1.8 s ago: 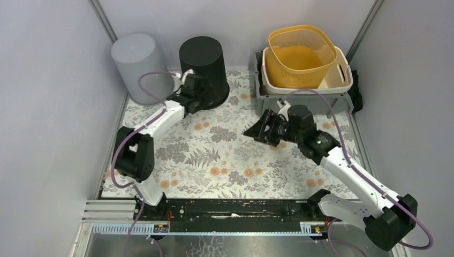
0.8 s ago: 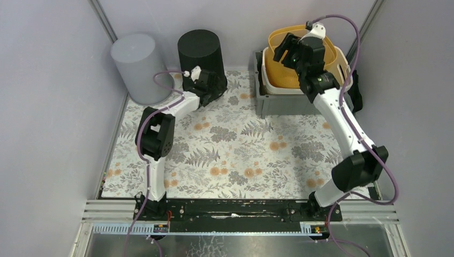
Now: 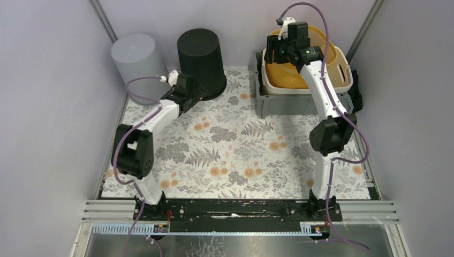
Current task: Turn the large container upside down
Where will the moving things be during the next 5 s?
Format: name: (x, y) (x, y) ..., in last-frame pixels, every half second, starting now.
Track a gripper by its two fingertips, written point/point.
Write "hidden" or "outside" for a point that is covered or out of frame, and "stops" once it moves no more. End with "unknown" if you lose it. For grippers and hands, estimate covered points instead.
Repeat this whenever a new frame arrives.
yellow slotted bin: (300, 60) (303, 59) (308, 59) (313, 52) (308, 48) (273, 77) (239, 113) (225, 127) (218, 134) (211, 144) (210, 154)
robot's left gripper: (190, 103)/(203, 90) (185, 106)/(200, 93) (176, 104)/(191, 91) (168, 108)/(184, 95) (165, 109)/(182, 96) (159, 119)/(176, 107) (151, 131)/(169, 120) (153, 142)/(170, 131) (162, 150)/(179, 140) (163, 159)/(179, 148) (164, 159)/(180, 148)
robot's right gripper: (264, 57)/(277, 56) (272, 59)/(275, 58) (283, 52)/(283, 52) (299, 34)/(300, 35) (318, 27)/(318, 27) (285, 61)/(285, 61) (255, 94)/(255, 94) (241, 110)/(242, 110) (238, 114)/(238, 114) (232, 124)/(233, 124) (233, 135)/(234, 135)

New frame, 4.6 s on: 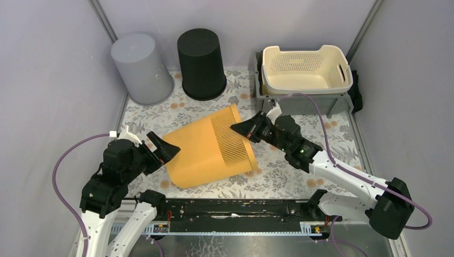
yellow slotted bin: (209, 148) (210, 156) (210, 157) (205, 159) (202, 160) stops
robot's right gripper: (232, 127)/(232, 127) (233, 136)/(234, 137) (229, 140)/(234, 143) (218, 155)/(223, 158) (222, 162)/(227, 164) (221, 161)/(224, 164) (221, 160)/(222, 162) (221, 160)/(221, 161) (220, 159)/(220, 160) stops

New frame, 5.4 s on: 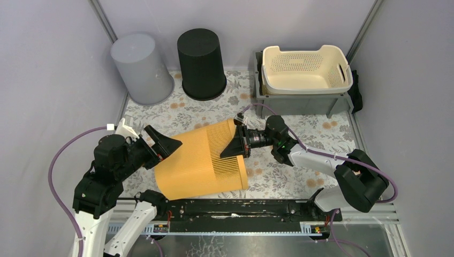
yellow slotted bin: (201, 161) (201, 160) (200, 158) (200, 157) (199, 156) (200, 148) (201, 137) (191, 128) (175, 118) (158, 113) (148, 113)
robot's left gripper: (166, 152)/(181, 142) (167, 152)/(181, 142) (167, 152)/(182, 142) (167, 150)/(181, 140) (166, 149)/(180, 139) (166, 148)/(180, 138) (166, 147)/(179, 138) (162, 142)/(175, 134) stops
robot's right gripper: (220, 156)/(220, 157) (220, 156)/(220, 156) (220, 154)/(220, 154) (219, 151)/(219, 151) (218, 150)/(218, 150) (219, 145)/(219, 146) (224, 131)/(224, 131) (222, 124)/(222, 125) (205, 113)/(205, 114) (179, 115)/(178, 115) (168, 114)/(168, 115)

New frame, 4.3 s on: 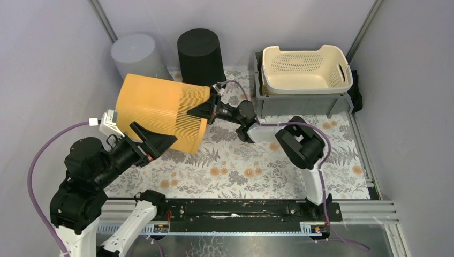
yellow slotted bin: (162, 113) (152, 113) (146, 114) (132, 127) (128, 129) (129, 129) (129, 129) (133, 130) (145, 132) (158, 134) (173, 135)
robot's right gripper: (187, 112)/(187, 112) (170, 116)/(170, 116) (168, 116)/(168, 117) (175, 125)/(174, 127) (173, 124)/(172, 128) (155, 116)/(158, 120) (148, 125)/(154, 129) (147, 124)/(149, 126) (153, 127)/(154, 128) (184, 136)/(184, 136) (198, 137)/(200, 138)

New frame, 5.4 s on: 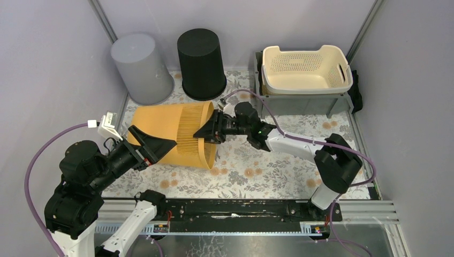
yellow slotted bin: (174, 135) (173, 135) (172, 135) (168, 131) (147, 111) (141, 95) (144, 97) (147, 97) (153, 98) (155, 99) (159, 101)
robot's right gripper: (193, 135)/(196, 139) (188, 131)/(190, 135) (186, 131)/(187, 131) (182, 125)/(182, 126) (166, 105)/(166, 106) (162, 104)/(162, 104) (168, 116)/(167, 117) (174, 122)/(173, 123) (183, 127)/(182, 129) (185, 129)/(185, 131) (187, 133)/(187, 136)

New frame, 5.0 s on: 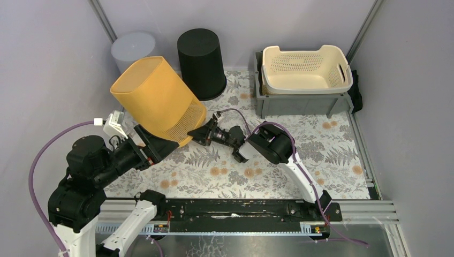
yellow slotted bin: (159, 101) (166, 105) (170, 107) (172, 109) (172, 109) (171, 108) (159, 102) (143, 102) (143, 102) (142, 100) (139, 96)
robot's left gripper: (163, 150)/(177, 142) (163, 150)/(177, 143) (163, 150)/(178, 143) (165, 150)/(179, 143) (166, 150)/(180, 142) (167, 150)/(181, 142) (169, 152)/(184, 144) (170, 153)/(185, 146) (172, 153)/(189, 145) (179, 141)/(195, 130) (175, 127)/(191, 115)
robot's right gripper: (187, 133)/(187, 136) (192, 140)/(193, 144) (193, 141)/(196, 147) (196, 146)/(201, 152) (200, 146)/(205, 153) (201, 121)/(206, 128) (190, 104)/(194, 111) (173, 104)/(176, 111) (193, 104)/(200, 112) (220, 118)/(233, 122) (228, 130)/(242, 134)

